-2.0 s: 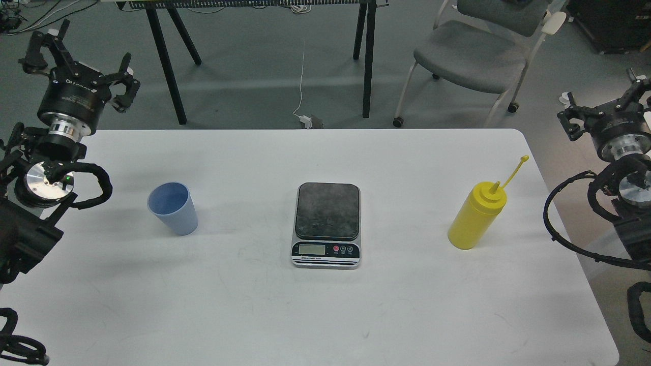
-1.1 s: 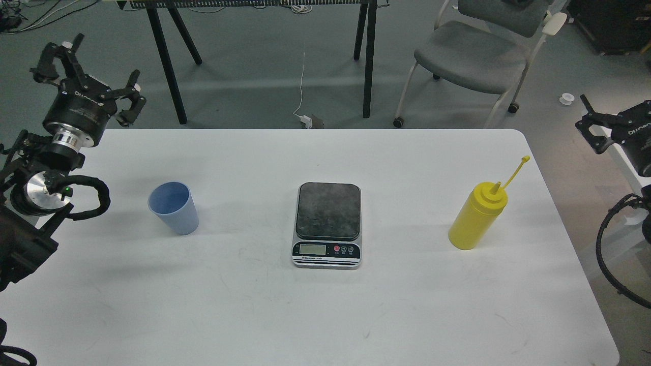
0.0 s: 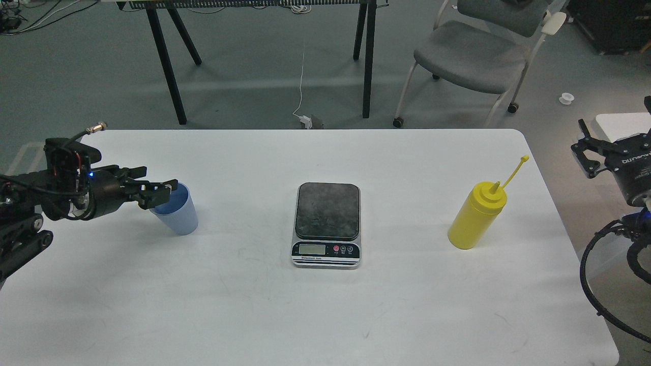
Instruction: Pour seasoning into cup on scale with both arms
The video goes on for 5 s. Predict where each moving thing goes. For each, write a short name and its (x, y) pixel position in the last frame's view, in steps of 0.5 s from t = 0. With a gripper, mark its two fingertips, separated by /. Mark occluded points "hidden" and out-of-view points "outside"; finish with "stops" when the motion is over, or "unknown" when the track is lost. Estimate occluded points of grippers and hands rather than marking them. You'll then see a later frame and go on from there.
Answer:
blue plastic cup: (173, 208) (173, 208) (230, 156) (296, 177) (324, 190) (329, 193) stops
yellow squeeze bottle: (477, 215) (477, 215) (477, 215) (477, 215) (477, 215) (477, 215) (477, 215) (477, 212) (478, 208) (477, 204) (478, 185)
robot's left gripper: (174, 185)/(150, 174) (161, 195)/(160, 194) (217, 137)/(215, 136) (297, 161)/(296, 160) (319, 174)/(316, 171) (339, 179)/(314, 160) outside/(281, 38) outside outside stops
robot's right gripper: (647, 98)/(586, 118) (648, 99)/(586, 118) outside/(596, 112) outside/(604, 107) outside/(604, 107) outside/(604, 108) (626, 183)/(569, 193) (532, 234)/(486, 240) (519, 213)/(474, 219) (498, 203)/(459, 209) (483, 187)/(464, 189)

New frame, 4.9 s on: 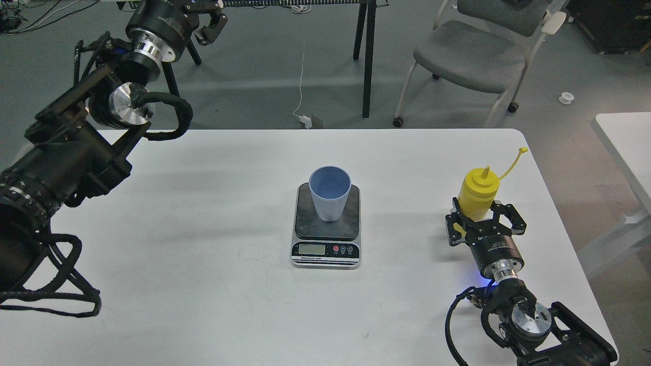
yellow squeeze bottle: (475, 199) (496, 103) (430, 70) (370, 56) (339, 91) (324, 123) (345, 108) (441, 77) (480, 125) (471, 176) (460, 200)
robot's left gripper: outside outside (137, 14)/(183, 49) (134, 44)/(178, 76) (133, 43)/(178, 75) (133, 43)/(178, 74) (132, 42)/(177, 74) (134, 41)/(179, 73) (131, 41)/(176, 73) (129, 49)/(173, 80) (127, 51)/(170, 84)
robot's right gripper: (482, 191)/(462, 194) (517, 90)/(497, 101) (410, 51)/(409, 66) (344, 53)/(357, 54) (314, 105)/(326, 100) (306, 134)/(318, 129) (329, 102)/(342, 101) (433, 60)/(434, 75) (505, 98)/(486, 111) (470, 171)/(451, 175) (472, 190)/(439, 197)

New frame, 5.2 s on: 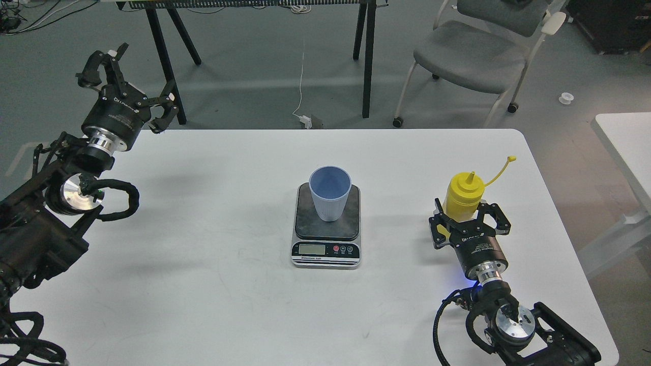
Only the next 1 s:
robot's left gripper: (126, 48)/(169, 81) (120, 46)/(163, 80) (93, 39)/(141, 72)
robot's right gripper: (477, 193)/(437, 201) (502, 223)/(458, 232) (620, 138)/(564, 159)

